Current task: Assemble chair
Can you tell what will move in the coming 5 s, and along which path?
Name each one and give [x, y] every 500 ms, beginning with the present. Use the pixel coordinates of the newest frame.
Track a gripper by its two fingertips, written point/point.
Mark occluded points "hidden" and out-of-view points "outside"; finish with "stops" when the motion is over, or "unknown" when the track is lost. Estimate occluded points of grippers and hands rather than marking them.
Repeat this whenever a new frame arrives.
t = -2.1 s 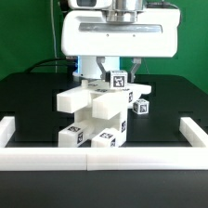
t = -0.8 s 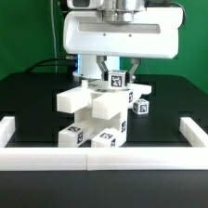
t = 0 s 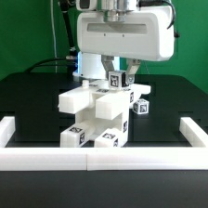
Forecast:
gripper: [114, 80]/[125, 83] [116, 80]/[125, 83] [110, 79]/[135, 84] [105, 80]/[139, 83] [102, 80]/[138, 81] [102, 81]/[136, 81] [112, 81]/[127, 81] [112, 81]/[128, 81] [113, 81]/[127, 82] [115, 80]/[127, 83] [118, 80]/[127, 83]

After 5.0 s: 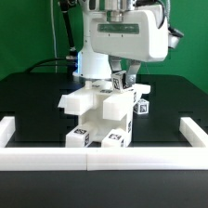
white cube nut with markers: [122, 82] [125, 82] [129, 81] [130, 82] [130, 82] [130, 82] [130, 82] [130, 82] stops
white toy chair: [107, 112] [109, 113] [113, 112] [114, 112] stops
gripper: [118, 80]/[127, 83] [124, 80]/[128, 83] [130, 80]/[130, 83] [128, 79]/[135, 85] [122, 81]/[146, 85] [119, 82]/[150, 84] [114, 83]/[150, 83] [123, 83]/[140, 83] [124, 83]/[139, 83] [125, 82]/[139, 84] [128, 82]/[138, 84]

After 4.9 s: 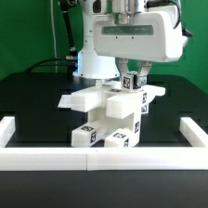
white cube nut with markers: [131, 82] [133, 82] [134, 82] [135, 82] [134, 82] [134, 82] [134, 83] [134, 83] [134, 83] [136, 83] [138, 83]
gripper: [127, 82]/[138, 84] [131, 82]/[137, 84] [130, 81]/[140, 85] [123, 82]/[151, 85] [120, 83]/[154, 85] [116, 84]/[152, 84] [126, 84]/[142, 84] [127, 83]/[142, 84] [128, 83]/[142, 85] [131, 83]/[142, 85] [135, 83]/[142, 85]

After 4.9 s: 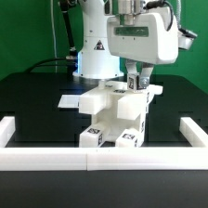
white cube nut with markers: [137, 83] [138, 83] [139, 83] [139, 83] [139, 83] [139, 83] [140, 83] [140, 83] [142, 83] stops
gripper: [134, 83]/[142, 85] [134, 82]/[144, 86] [127, 82]/[154, 86] [123, 83]/[157, 85] [120, 83]/[155, 84] [130, 83]/[145, 84] [132, 83]/[145, 84] [135, 83]/[145, 85] [138, 83]/[144, 85] [138, 81]/[151, 86] [132, 82]/[161, 86]

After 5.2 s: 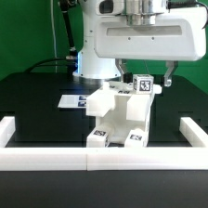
white cube nut with markers: [143, 84] [143, 84] [144, 84] [143, 84] [143, 84] [144, 84] [147, 84] stops
gripper: [130, 83]/[162, 85] [127, 84]/[163, 84] [137, 84]/[153, 84] [138, 84]/[153, 84] [139, 83]/[152, 85] [142, 83]/[151, 85] [145, 82]/[151, 86] [140, 82]/[160, 87] [138, 84]/[171, 86] [131, 85]/[167, 85] [133, 85]/[161, 84]

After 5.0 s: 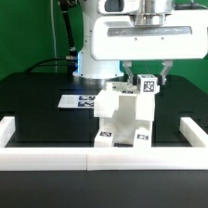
white cube nut with markers: [147, 84] [147, 84] [147, 84] [148, 85] [151, 85] [152, 85] [152, 85] [152, 85] [152, 85] [153, 84] [154, 84]
white toy chair: [126, 114] [126, 114] [127, 114] [128, 114] [131, 115] [131, 115] [131, 115] [131, 115] [131, 115] [132, 114] [135, 114]
gripper: [133, 85]/[161, 84] [139, 85]/[155, 85] [139, 84]/[155, 85] [142, 84]/[155, 85] [145, 84]/[155, 86] [143, 82]/[162, 86] [138, 83]/[171, 85] [135, 84]/[172, 84] [139, 84]/[166, 84] [145, 84]/[161, 84] [146, 83]/[160, 85]

